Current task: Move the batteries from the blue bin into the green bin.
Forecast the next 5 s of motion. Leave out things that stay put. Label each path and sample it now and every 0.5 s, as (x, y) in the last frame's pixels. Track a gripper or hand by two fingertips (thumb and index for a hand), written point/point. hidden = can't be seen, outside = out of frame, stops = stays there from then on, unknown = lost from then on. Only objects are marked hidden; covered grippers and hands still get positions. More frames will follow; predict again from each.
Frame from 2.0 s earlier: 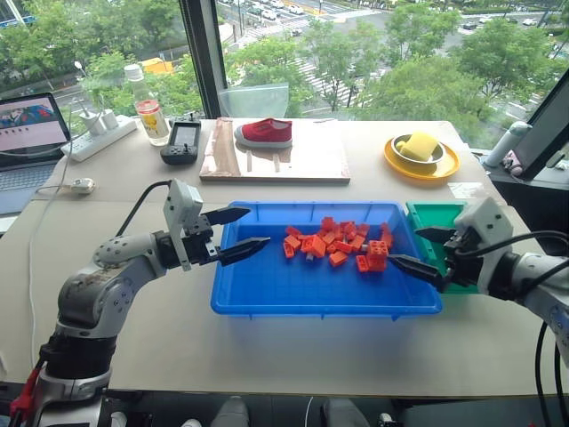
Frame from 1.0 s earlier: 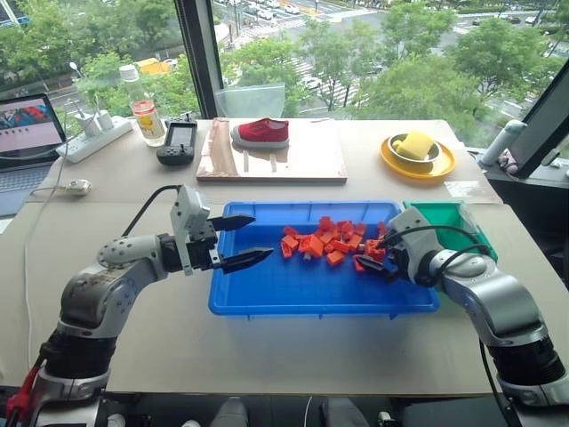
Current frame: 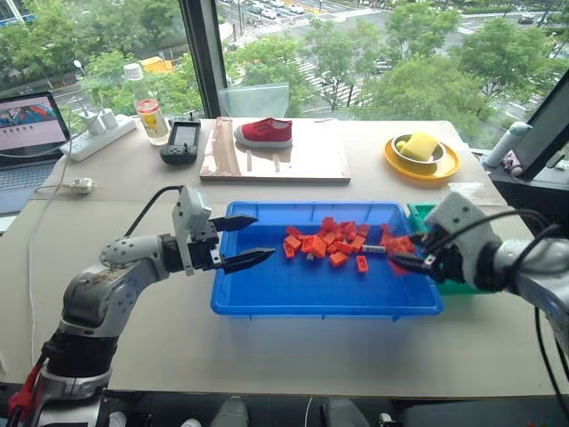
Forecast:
large red block: (400, 253) (390, 282) (384, 287) (380, 286) (382, 287) (385, 287) (389, 287) (387, 287) (386, 286) (383, 286) (374, 289)
narrow red block: (343, 247) (342, 246) (341, 246) (337, 246) (339, 246) (340, 246) (341, 246) (340, 246) (339, 246) (336, 246) (330, 248)
blue bin: (325, 259) (322, 258) (322, 259) (318, 258) (320, 258) (323, 258) (327, 258) (326, 258) (325, 258) (323, 259) (313, 260)
right gripper: (404, 238)/(388, 258) (395, 244)/(376, 267) (392, 210)/(367, 239) (372, 225)/(362, 257) (366, 229)/(358, 257) (370, 233)/(362, 252) (373, 237)/(365, 248) (379, 234)/(371, 250) (385, 230)/(376, 251) (380, 228)/(373, 246) (373, 240)/(365, 251)

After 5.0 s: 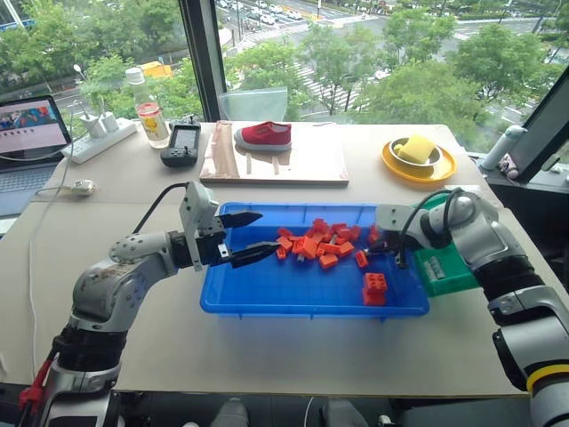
gray battery: (373, 250) (375, 250) (374, 250) (373, 251) (421, 223) (480, 189) (458, 254) hidden hidden hidden hidden
large red block: (374, 289) (376, 288) (377, 287) (377, 286) (381, 286) (386, 285) (381, 282) (384, 284) (380, 282) stops
narrow red block: (330, 248) (331, 248) (331, 247) (332, 246) (335, 245) (339, 244) (334, 243) (337, 244) (333, 242) (332, 242) (337, 239)
blue bin: (313, 260) (315, 259) (316, 259) (317, 259) (320, 258) (325, 256) (320, 255) (323, 255) (318, 255) stops
green bin: (443, 246) (447, 246) (449, 246) (452, 246) (460, 247) (469, 249) (465, 245) (468, 246) (462, 243) stops
left gripper: (263, 215)/(282, 243) (263, 216)/(282, 243) (264, 216)/(282, 243) (264, 216)/(283, 244) (262, 216)/(282, 244) (260, 216)/(281, 245) (257, 210)/(277, 238) (242, 209)/(263, 236) (237, 209)/(259, 235) stops
right gripper: (373, 240)/(365, 251) (374, 244)/(368, 252) (373, 246)/(369, 253) (373, 248)/(371, 254) (419, 220)/(418, 227) (477, 185)/(477, 192) (481, 210)/(456, 232) (348, 219)/(326, 246) (342, 223)/(323, 244) (338, 229)/(323, 252) (336, 237)/(330, 244)

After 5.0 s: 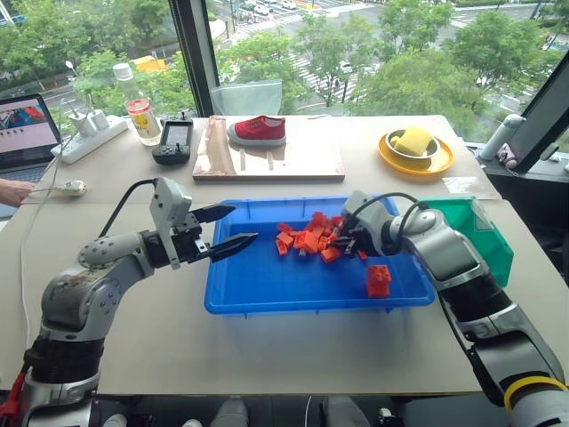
narrow red block: (337, 239) (352, 217) (360, 261) (361, 270) (359, 269) (357, 269) (358, 271) (358, 278) stops
small red block: (341, 224) (345, 226) (343, 225) (342, 224) (340, 223) (345, 218) (356, 226) (363, 263) stops
right gripper: (336, 237)/(330, 244) (354, 213)/(347, 222) (375, 228)/(357, 250) (353, 208)/(339, 230) (338, 215)/(333, 233) (339, 214)/(334, 227) (358, 213)/(348, 229) (384, 228)/(362, 251) (340, 206)/(328, 230) (323, 216)/(315, 237) (326, 226)/(325, 232)
human hand: (27, 189)/(36, 184) (21, 196)/(31, 192) outside outside outside outside outside (16, 189)/(28, 195) (7, 189)/(18, 197) outside outside

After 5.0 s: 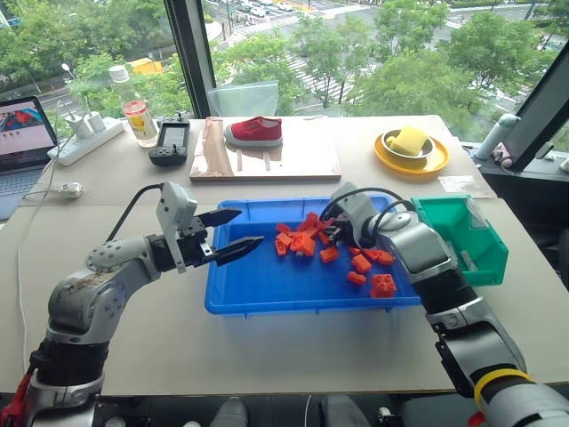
right gripper: (326, 226)/(325, 232) (332, 227)/(329, 243) (340, 213)/(327, 232) (337, 219)/(328, 235) (329, 226)/(325, 240) (326, 232)/(324, 241) (341, 222)/(337, 228) (348, 215)/(346, 220) (356, 221)/(352, 226) (368, 242)/(360, 250) (337, 221)/(323, 243)

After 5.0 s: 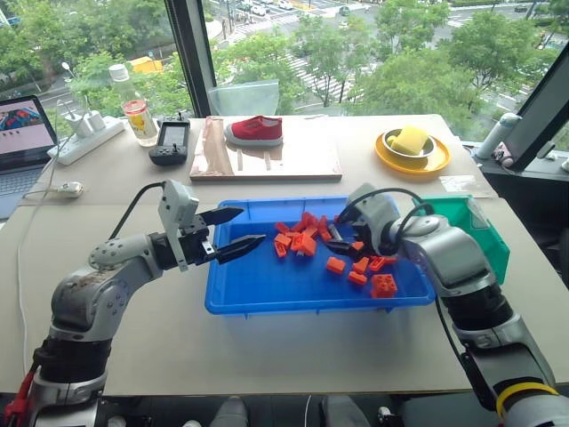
gray battery: (334, 233) (330, 232) (345, 227) (454, 195) (460, 239) hidden (459, 253) hidden hidden (453, 250) (453, 251)
square red block: (304, 245) (301, 245) (303, 245) (308, 245) (306, 245) (306, 244) (304, 243) (326, 248) (358, 257) (359, 257) hidden
left gripper: (244, 210)/(266, 236) (244, 210)/(266, 236) (243, 209)/(265, 235) (239, 212)/(262, 238) (236, 214)/(257, 241) (230, 226)/(248, 255) (227, 242)/(241, 277) stops
right gripper: (338, 221)/(324, 244) (329, 222)/(322, 239) (343, 223)/(342, 231) (452, 191)/(452, 202) (411, 178)/(388, 195) (338, 214)/(317, 234) (310, 230)/(297, 248) (325, 221)/(310, 238) (349, 204)/(327, 224) (319, 224)/(303, 245) (299, 236)/(285, 256)

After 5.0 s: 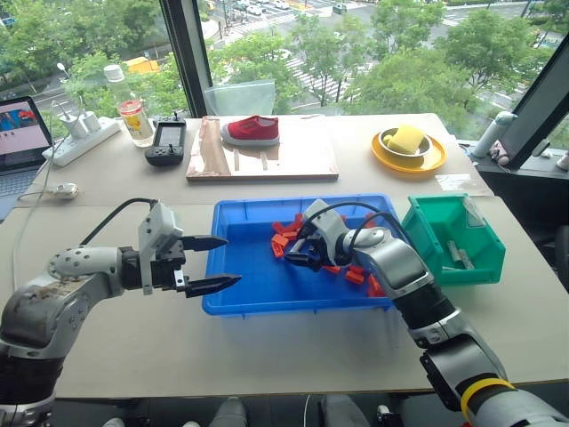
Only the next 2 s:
gray battery: (297, 246) (305, 233) (336, 191) (428, 213) (451, 243)
left gripper: (229, 241)/(242, 277) (229, 240)/(243, 275) (232, 238)/(245, 274) (243, 228)/(256, 267) (246, 225)/(259, 265)
right gripper: (298, 236)/(284, 256) (303, 229)/(293, 242) (331, 192)/(321, 198) (426, 210)/(419, 215) (462, 186)/(438, 212)

